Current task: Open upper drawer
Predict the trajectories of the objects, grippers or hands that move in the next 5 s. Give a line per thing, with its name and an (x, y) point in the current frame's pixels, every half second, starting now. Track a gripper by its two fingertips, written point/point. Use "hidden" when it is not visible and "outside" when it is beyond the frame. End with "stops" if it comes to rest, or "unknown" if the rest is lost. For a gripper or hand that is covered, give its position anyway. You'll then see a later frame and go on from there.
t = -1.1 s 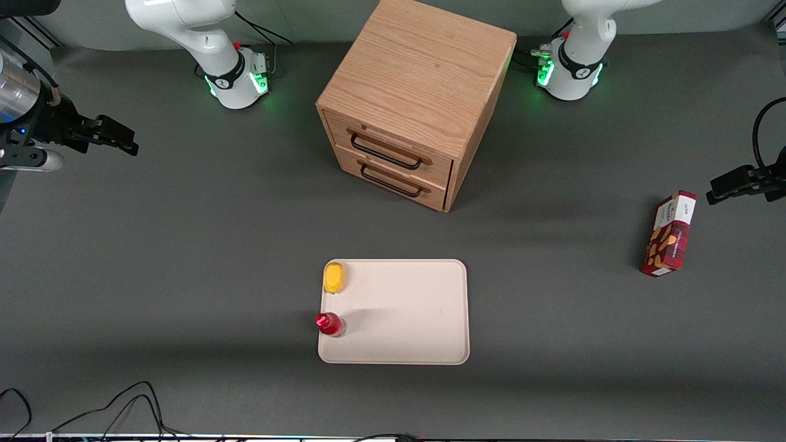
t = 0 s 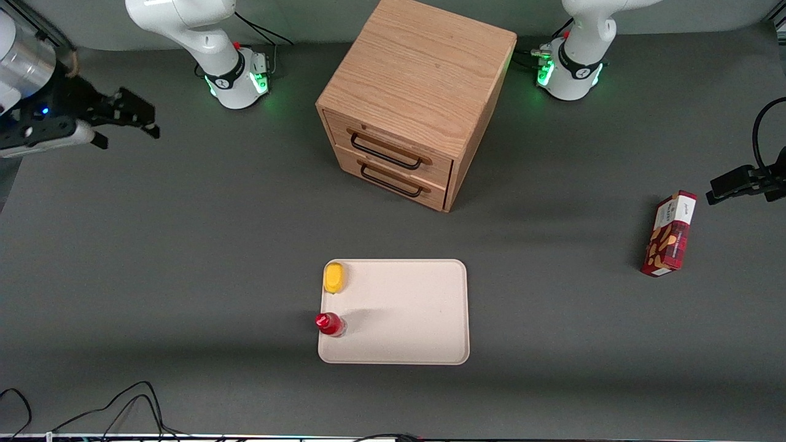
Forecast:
wooden upper drawer with black handle: (409, 108) (409, 108) (409, 108) (409, 108) (409, 108) (409, 108) (408, 112) (394, 137) (384, 157) (378, 169) (372, 181)
gripper: (109, 145)/(157, 135) (222, 149)/(255, 110) (317, 166)/(333, 125) (357, 180)/(371, 143) (373, 184)/(387, 149) (374, 189)/(388, 154) (373, 192)/(387, 158) (351, 224)/(366, 191) (334, 238)/(350, 205) (337, 255)/(353, 222) (336, 269)/(352, 236)

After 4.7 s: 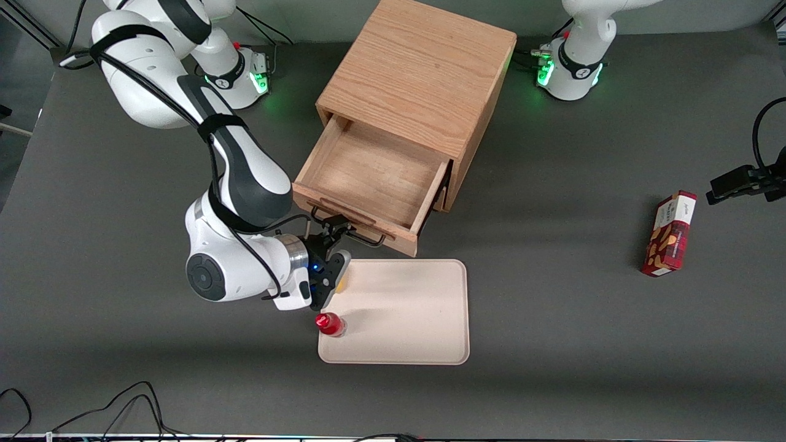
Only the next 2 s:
wooden upper drawer with black handle: (376, 174) (368, 188) (365, 193) stops
gripper: (337, 262)/(354, 229) (331, 279)/(348, 247) (324, 284)/(342, 250) (224, 274)/(256, 233) (117, 156)/(168, 126)

